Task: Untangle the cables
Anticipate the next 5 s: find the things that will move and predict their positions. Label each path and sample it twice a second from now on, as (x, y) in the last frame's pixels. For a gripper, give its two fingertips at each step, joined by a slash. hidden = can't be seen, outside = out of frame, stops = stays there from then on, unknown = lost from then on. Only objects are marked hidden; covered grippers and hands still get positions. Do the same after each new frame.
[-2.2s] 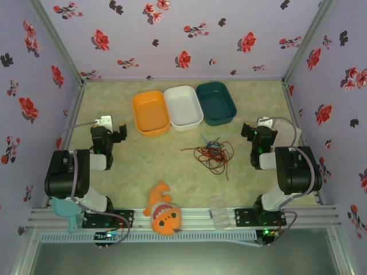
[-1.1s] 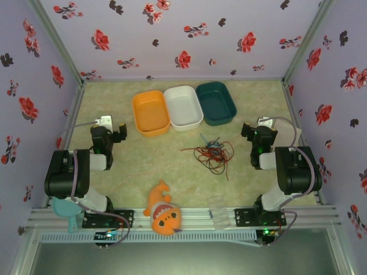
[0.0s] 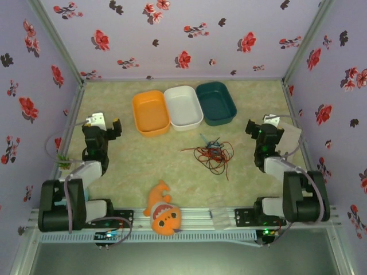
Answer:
red cable: (217, 152) (217, 152) (217, 152) (217, 152) (217, 152) (217, 152) (212, 150) (210, 147) (212, 145) (227, 134) (239, 123)
red cable: (213, 155) (213, 155) (213, 155) (213, 155) (213, 155) (212, 155) (203, 156) (195, 155) (190, 155) stops
red cable: (214, 157) (214, 157) (214, 157) (214, 157) (214, 157) (212, 158) (204, 159) (196, 158) (190, 157) (188, 158) (187, 160)
black cable: (213, 156) (213, 156) (213, 156) (213, 156) (213, 156) (211, 156) (203, 156) (195, 155) (190, 154) stops
blue cable: (212, 146) (212, 146) (212, 146) (212, 146) (213, 147) (213, 149) (206, 150) (199, 149) (196, 147) stops
robot's left gripper: (93, 122)/(114, 119) (110, 114)/(132, 112) (166, 127)/(184, 132) (193, 136)/(209, 145) (200, 141)/(212, 149) (204, 144)/(208, 147) (196, 149)/(196, 149) (178, 148)/(178, 148) (174, 149)/(175, 149) (173, 150)/(173, 151) (172, 151)/(172, 151)
robot's right gripper: (255, 121)/(275, 127) (258, 125)/(279, 134) (243, 145)/(256, 151) (234, 148)/(244, 152) (230, 146)/(239, 149) (229, 144)/(231, 145) (227, 141)/(227, 141) (224, 128)/(224, 128) (237, 123)/(237, 123) (254, 117)/(254, 117) (268, 100)/(268, 100)

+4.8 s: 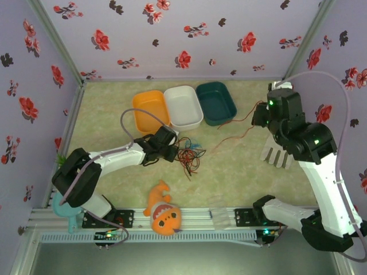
red cable: (239, 125) (239, 119) (229, 103) (223, 90) (217, 97) (216, 104) (215, 108) (214, 111) (214, 110) (214, 109) (214, 107)
robot's right gripper: (263, 106)/(263, 106) (265, 92)/(265, 92) (242, 61)/(242, 61) (236, 52)/(236, 52) (229, 68)/(230, 68) (229, 88)/(229, 88) (221, 103)/(221, 103) (218, 107)/(218, 107) (215, 105)/(219, 105) (216, 100)/(224, 99) (216, 109)/(225, 108)

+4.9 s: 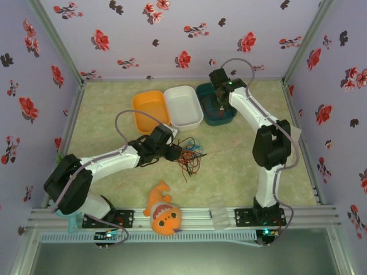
red cable: (188, 158) (188, 158) (188, 158) (187, 159) (187, 159) (186, 159) (188, 158) (194, 157) (210, 158) (214, 155) (214, 147)
red cable: (186, 161) (186, 161) (186, 161) (186, 162) (184, 162) (183, 162) (184, 162) (186, 162) (204, 167) (211, 166) (211, 162)
black cable: (188, 156) (188, 156) (188, 156) (188, 156) (186, 156) (186, 155) (186, 155) (188, 155) (199, 157) (205, 157) (207, 155)
blue cable: (194, 147) (194, 147) (194, 148) (193, 148) (190, 148) (189, 147) (189, 147) (190, 147) (197, 150) (200, 152) (202, 150)
robot's left gripper: (172, 148)/(179, 150) (169, 138)/(180, 141) (176, 139)/(190, 145) (177, 148)/(183, 150) (177, 151)/(179, 152) (177, 151)/(179, 152) (177, 152)/(178, 152) (173, 151)/(173, 151) (170, 154)/(171, 154) (175, 144)/(185, 149) (194, 144)/(207, 156)
robot's right gripper: (217, 107)/(226, 106) (213, 127)/(222, 127) (210, 149)/(217, 151) (201, 160)/(207, 161) (198, 162)/(203, 163) (199, 162)/(202, 163) (207, 163)/(207, 163) (222, 158)/(222, 158) (246, 143)/(246, 143) (235, 134)/(235, 134) (226, 122)/(227, 122)

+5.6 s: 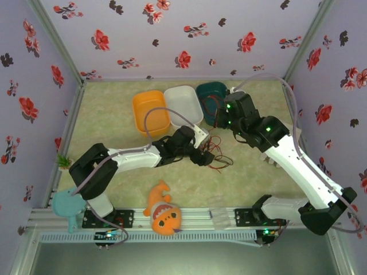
red cable: (214, 137) (215, 128) (221, 125) (234, 122) (233, 108) (223, 92) (217, 86) (216, 94) (216, 98) (217, 103) (217, 104)
red cable: (212, 157) (209, 155) (205, 154) stops
black cable: (210, 153) (208, 152) (203, 152) (199, 153) stops
blue cable: (204, 147) (204, 143) (200, 143) (197, 143) stops
robot's left gripper: (201, 144)/(213, 155) (192, 150)/(195, 152) (181, 152)/(181, 152) (173, 155)/(173, 155) (172, 154)/(173, 154) (172, 156)/(173, 156) stops
robot's right gripper: (220, 113)/(220, 113) (229, 110)/(229, 110) (240, 111)/(240, 111) (252, 109)/(252, 109) (249, 98)/(249, 98) (238, 76)/(238, 76) (229, 68)/(229, 68) (229, 86)/(229, 86) (230, 101)/(230, 101) (224, 101)/(224, 101) (219, 97)/(225, 97)

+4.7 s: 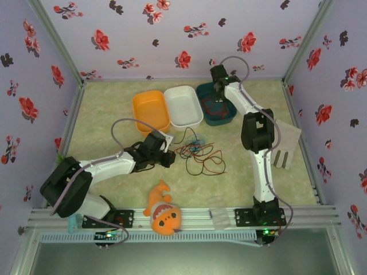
robot's right gripper: (221, 99)/(224, 98) (219, 98)/(227, 97) (222, 93)/(223, 93) (217, 100)/(219, 100) (209, 90)/(217, 90) (215, 85)/(223, 85) (234, 102)/(240, 103) (235, 122)/(239, 124) (231, 117)/(235, 120) (230, 117)/(234, 121) (231, 117)/(232, 118)

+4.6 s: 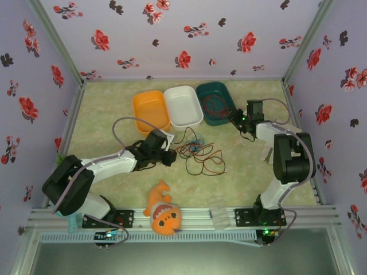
robot's right gripper: (230, 117)/(233, 120) (231, 117)/(232, 118) (232, 117)/(232, 118) (232, 120)/(233, 121) (233, 122)/(233, 122) (233, 122)/(233, 122) (224, 105)/(224, 105) (215, 104)/(215, 104) (214, 107)/(214, 107) (216, 105)/(222, 107) (225, 105)/(231, 107)

